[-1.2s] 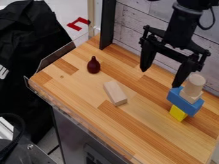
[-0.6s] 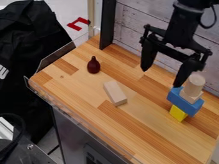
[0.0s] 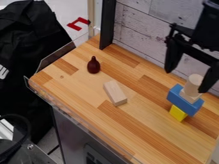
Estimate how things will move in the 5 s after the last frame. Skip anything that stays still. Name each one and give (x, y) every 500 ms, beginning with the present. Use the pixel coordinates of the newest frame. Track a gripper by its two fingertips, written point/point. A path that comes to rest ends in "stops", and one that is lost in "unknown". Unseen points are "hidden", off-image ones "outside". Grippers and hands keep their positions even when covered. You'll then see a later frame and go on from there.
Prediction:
wooden cylinder: (194, 85) (194, 85) (194, 85) (194, 85) (194, 85) (194, 85) (193, 85) (192, 85) (195, 76) (177, 73) (159, 70)
black robot gripper: (168, 72)/(201, 92) (177, 77)/(209, 97) (182, 76)/(213, 94) (181, 76)/(211, 92) (178, 78)/(207, 93) (177, 81)/(205, 95) (180, 85)/(199, 93) (179, 84)/(197, 93) (181, 76)/(200, 85) (164, 74)/(183, 81) (147, 71)/(165, 77)

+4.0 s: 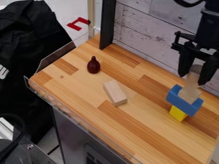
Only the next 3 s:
wooden cylinder: (195, 76) (177, 73) (159, 70) (141, 67) (137, 67) (135, 69) (129, 74)
black robot gripper: (181, 76)/(200, 85) (164, 74)/(183, 81) (147, 71)/(165, 77) (130, 69)/(148, 74) (126, 69)/(143, 73) (125, 70)/(141, 74) (120, 75)/(135, 78)

